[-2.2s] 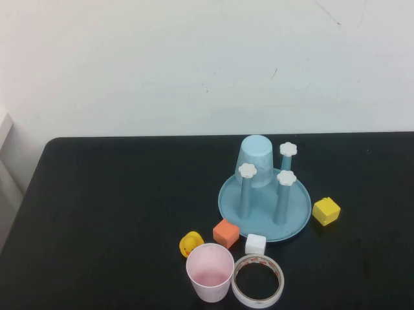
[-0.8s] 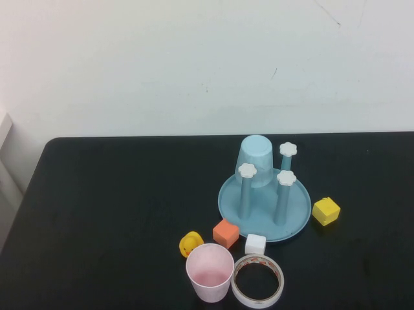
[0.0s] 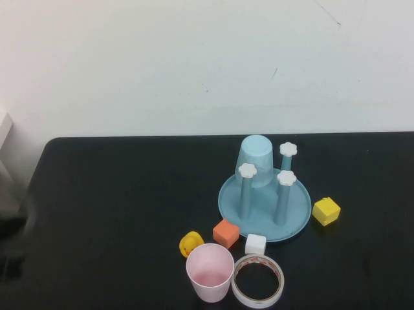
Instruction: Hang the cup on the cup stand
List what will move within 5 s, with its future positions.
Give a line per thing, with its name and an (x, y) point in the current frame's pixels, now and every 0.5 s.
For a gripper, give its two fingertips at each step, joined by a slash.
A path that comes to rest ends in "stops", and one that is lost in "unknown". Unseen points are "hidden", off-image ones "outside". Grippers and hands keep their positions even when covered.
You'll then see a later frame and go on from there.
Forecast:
pink plastic cup: (210, 273) (210, 273) (210, 273) (210, 273) (204, 259) (190, 210) (183, 166) (187, 156) (190, 149) (190, 148) (188, 146)
robot's left gripper: (29, 221)/(29, 221) (133, 235)/(133, 235) (183, 262)/(196, 272) (196, 270)/(219, 281) (211, 274)/(211, 275) (186, 200)/(186, 201) (176, 120)/(177, 121) (187, 124)/(188, 125) (187, 123)/(188, 124) (187, 122)/(188, 123) (185, 119)/(186, 120)
robot's right gripper: outside outside outside outside outside outside (368, 264)/(369, 263) (322, 148)/(324, 183) (236, 110)/(253, 151) (185, 94)/(205, 135) (176, 100)/(195, 139)

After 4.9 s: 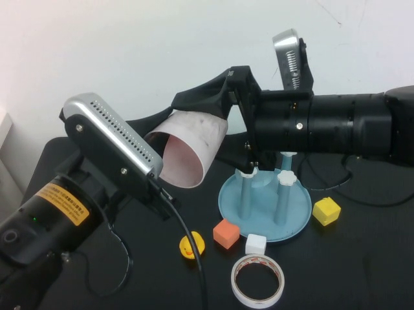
pink plastic cup: (188, 145) (188, 147) (225, 139) (262, 132) (299, 125) (298, 128) (296, 132) (294, 161) (294, 163) stops
robot's left gripper: (185, 119)/(186, 120) (184, 122)/(185, 124) (153, 115)/(174, 137) (103, 197)/(122, 219) (98, 253)/(104, 259) (98, 265)/(98, 266) (97, 266)/(98, 266) (98, 268)/(98, 268) (49, 307)/(49, 307) (50, 308)/(50, 308) outside
robot's right gripper: (175, 99)/(196, 140) (177, 102)/(197, 137) (196, 93)/(214, 123) (247, 94)/(270, 70) (275, 121)/(296, 93) (266, 130)/(288, 107) (273, 127)/(296, 108) (270, 136)/(294, 119) (304, 79)/(307, 77) (390, 112)/(391, 112) outside

